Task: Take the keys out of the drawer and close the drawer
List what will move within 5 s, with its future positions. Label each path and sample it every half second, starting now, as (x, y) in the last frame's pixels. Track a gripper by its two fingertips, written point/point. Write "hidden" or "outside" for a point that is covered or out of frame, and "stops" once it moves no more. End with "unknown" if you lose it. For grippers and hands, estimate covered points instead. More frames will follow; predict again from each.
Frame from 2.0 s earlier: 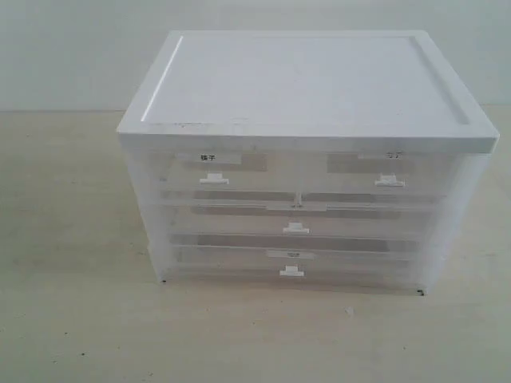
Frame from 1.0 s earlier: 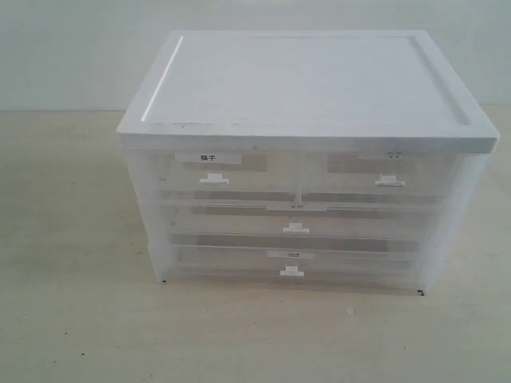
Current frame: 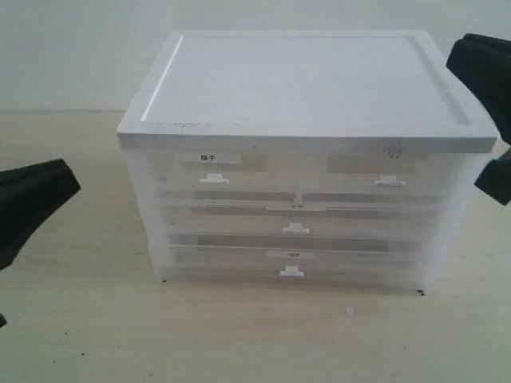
small clear plastic drawer: (377, 164) (377, 164) (377, 164) (377, 164) (377, 164) (377, 164) (380, 168) (383, 172) (385, 175) (386, 178) (386, 180)
robot's left gripper: (77, 173)/(79, 176) (158, 198)/(159, 200) (158, 181)/(160, 183) (160, 184)/(162, 186) (162, 187)/(164, 189) (163, 189)/(165, 191) (164, 191)/(166, 193) stops
robot's right gripper: (458, 44)/(458, 44) outside outside outside (369, 224)/(370, 183) (391, 212)/(393, 173) (398, 203)/(401, 167) (405, 187)/(405, 186) (419, 218)/(419, 217) (415, 204)/(428, 153) (412, 204)/(419, 155)

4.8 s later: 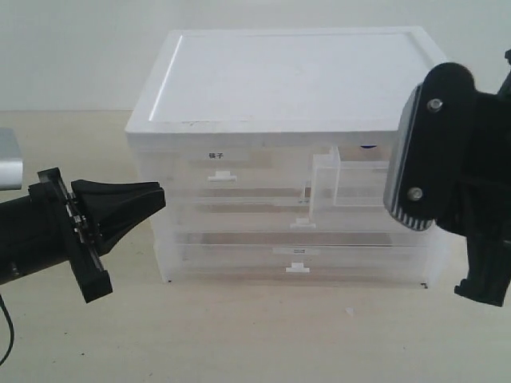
keys with blue fob: (370, 139) hidden hidden (383, 161) (385, 163) (385, 163) (385, 163) (385, 163) (383, 163) hidden (398, 188)
small clear plastic drawer: (386, 179) (385, 181) (388, 189) (403, 210) (406, 214) (406, 212) (406, 212) (406, 212) (404, 212) (401, 210) (420, 232)
robot's left gripper: (165, 192)/(166, 194) (166, 194)/(167, 196) (166, 194)/(167, 196) (168, 195)/(170, 197) (168, 195)/(170, 197) (168, 195)/(170, 197) (170, 199)/(171, 201) stops
robot's right gripper: (422, 203)/(433, 153) (404, 208)/(408, 164) (415, 198)/(415, 195) (437, 237)/(436, 233) (426, 260)/(422, 204) (386, 222)/(398, 162) (447, 151)/(471, 113) (417, 231)/(422, 179) (388, 229)/(393, 172) (399, 231)/(399, 222) (423, 256)/(423, 250)

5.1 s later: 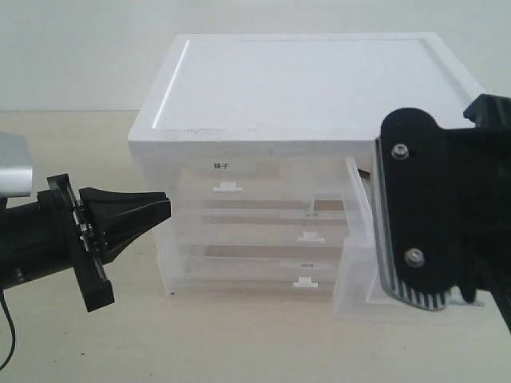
keys with blue fob: (398, 188) (401, 196) (398, 193) (397, 194) (396, 194) (396, 197) (406, 222) (416, 214) (427, 159) (386, 125) (297, 189)
small clear plastic drawer: (425, 238) (428, 252) (420, 246) (422, 252) stops
robot's left gripper: (171, 201)/(172, 204) (171, 201)/(172, 204) (171, 201)/(172, 204) (171, 201)/(172, 204) (171, 201)/(172, 204) (171, 201)/(172, 204) (171, 201)/(172, 204) (171, 201)/(172, 204) (172, 203)/(173, 206) (152, 181)/(153, 185) (56, 133)/(59, 137)
robot's right gripper: (435, 277)/(435, 271) (443, 304)/(435, 247) (418, 251)/(424, 179) (411, 207)/(443, 152) (392, 219)/(435, 188) (386, 227)/(413, 206) (406, 225)/(431, 205) (421, 224)/(445, 202) (446, 143)/(476, 118) (394, 83)/(424, 58) (289, 163)/(312, 142)

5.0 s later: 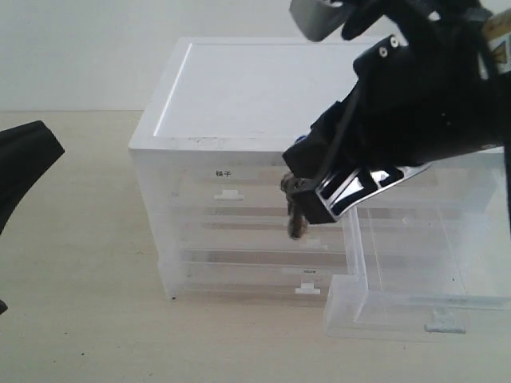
keys with blue fob: (297, 189) (307, 375) stops
small clear plastic drawer: (420, 252) (420, 252) (420, 252) (417, 243) (414, 234) (410, 224) (404, 213) (398, 201) (395, 192) (393, 186) (391, 177)
robot's left gripper: (56, 133)/(59, 137) (57, 135)/(60, 138) (181, 277)/(181, 282) outside (365, 328)/(366, 333) (376, 266)/(378, 270) (346, 197)/(349, 201) (374, 246)/(376, 251) (354, 231)/(357, 235) (364, 196)/(367, 199) (354, 185)/(357, 188)
robot's right gripper: (289, 163)/(312, 142) (287, 179)/(287, 179) (331, 65)/(331, 64) (374, 41)/(374, 40) (371, 57)/(371, 56) stops

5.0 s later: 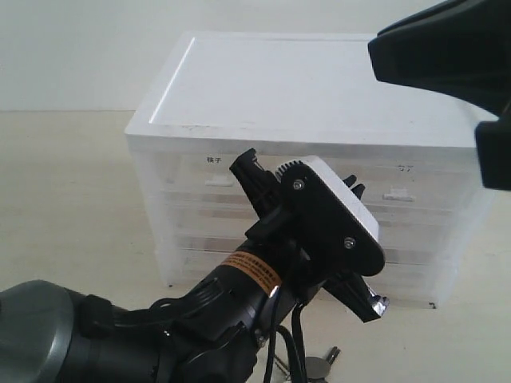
keys with blue fob: (307, 375) (307, 375) (307, 375) hidden hidden (326, 371) (326, 342) (327, 345) (335, 326) stops
small clear plastic drawer: (391, 177) (390, 173) (390, 173) (390, 167) stops
robot's left gripper: (354, 185)/(357, 188) (364, 190)/(367, 193) (348, 196)/(350, 199) (366, 227)/(369, 231) outside (316, 375)/(317, 379) (306, 321)/(307, 324) outside (348, 317)/(350, 321) (366, 319)/(368, 323) (305, 225)/(307, 230)
robot's right gripper: (371, 57)/(371, 57) (371, 57)/(371, 57) (371, 57)/(371, 57) (371, 58)/(372, 58) (373, 70)/(374, 70) (374, 75)/(374, 74) (374, 75)/(375, 75) (374, 76)/(375, 76) (375, 77)/(375, 77) (376, 80)/(377, 80) outside

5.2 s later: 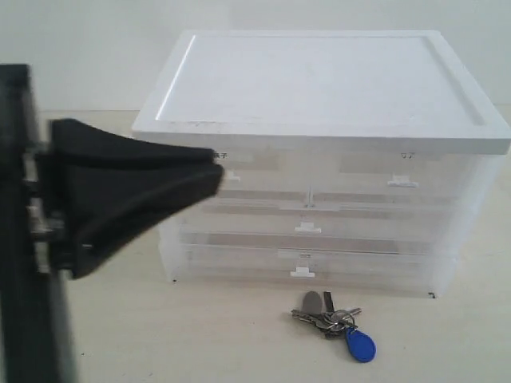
robot's left gripper: (207, 162)/(210, 167) outside outside outside outside outside outside outside stops

